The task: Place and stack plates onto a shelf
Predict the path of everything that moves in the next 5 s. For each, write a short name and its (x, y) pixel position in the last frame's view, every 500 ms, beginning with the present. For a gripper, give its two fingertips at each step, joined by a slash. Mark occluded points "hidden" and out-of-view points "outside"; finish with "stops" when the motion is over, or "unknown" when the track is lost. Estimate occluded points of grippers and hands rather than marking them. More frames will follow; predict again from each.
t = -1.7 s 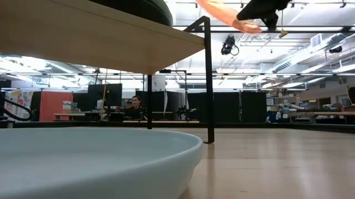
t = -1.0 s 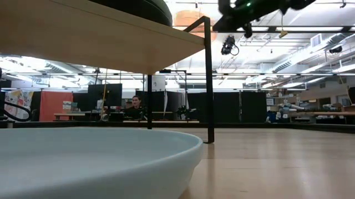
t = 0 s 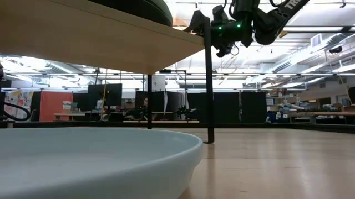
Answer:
translucent orange plate: (166, 29) (166, 29) (165, 29) (165, 29) (165, 29) (165, 29) (165, 29) (165, 19) (164, 6) hidden hidden
robot's left gripper: (133, 29)/(142, 26) (144, 27)/(153, 23) (143, 28)/(153, 24) (145, 27)/(151, 24) (147, 26)/(148, 26) (148, 26)/(148, 26) (148, 26)/(148, 25) (145, 21)/(145, 21) outside outside outside
robot's right gripper: (191, 38)/(191, 39) (191, 39)/(191, 39) (188, 36)/(188, 36) (188, 36)/(188, 36) (188, 36)/(188, 36) (188, 36)/(188, 36) (185, 33)/(187, 36) (186, 29)/(191, 34) (209, 45)/(212, 51) (215, 44)/(217, 50) (214, 40)/(215, 48)

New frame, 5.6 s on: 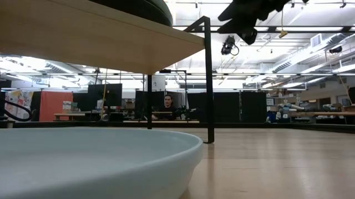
robot's left gripper: outside outside outside outside outside outside (27, 14)/(17, 2) outside outside stops
robot's right gripper: (218, 21)/(218, 32) (226, 5)/(226, 20) outside/(235, 4) outside outside outside outside outside outside outside outside

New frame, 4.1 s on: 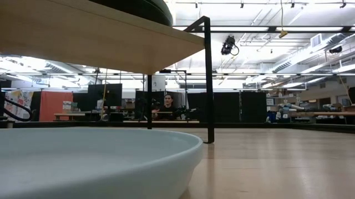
pale blue plate: (83, 163) (83, 163) (83, 163) (83, 163) (83, 163) (83, 163) (83, 163) (74, 163) (63, 163) (81, 158) (115, 161)
robot's right gripper: outside outside outside outside/(219, 10) (192, 33)/(211, 60) (180, 110)/(203, 123) (154, 144)/(179, 152) (134, 134)/(161, 143) (140, 137)/(164, 146) (151, 147)/(159, 150) (166, 151)/(167, 152)

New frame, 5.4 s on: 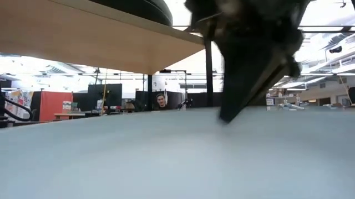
pale blue plate: (189, 159) (291, 108) hidden hidden hidden hidden hidden hidden hidden hidden hidden
robot's right gripper: (217, 126)/(218, 126) (288, 79)/(288, 79) (304, 25)/(304, 25) (272, 1)/(273, 2) outside (143, 9)/(144, 9) (145, 18)/(145, 19) (145, 19)/(145, 21) (146, 23)/(147, 24) (144, 20)/(148, 27) (143, 19)/(149, 29)

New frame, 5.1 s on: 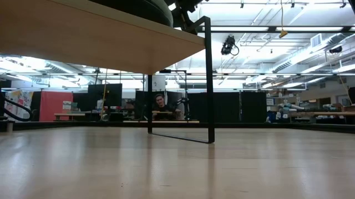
robot's left gripper: outside outside outside outside outside (88, 3)/(88, 3) (95, 16)/(95, 16) (99, 30)/(99, 29) (98, 38)/(97, 37) (100, 37)/(99, 37) (100, 47)/(99, 47)
robot's right gripper: (143, 19)/(149, 29) outside outside outside outside outside outside stops

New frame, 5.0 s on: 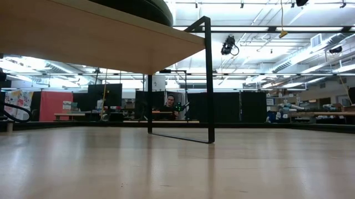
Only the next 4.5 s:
robot's left gripper: (100, 47)/(99, 47) (94, 38)/(94, 37) (95, 50)/(95, 50) (95, 51)/(95, 50) (95, 51)/(95, 51) (95, 52)/(95, 51) (95, 52)/(95, 51) (95, 54)/(95, 53) (95, 56)/(94, 56) (95, 51)/(95, 51)
robot's right gripper: outside outside outside outside (290, 14)/(290, 15) (282, 30)/(281, 30) (279, 48)/(278, 48) stops

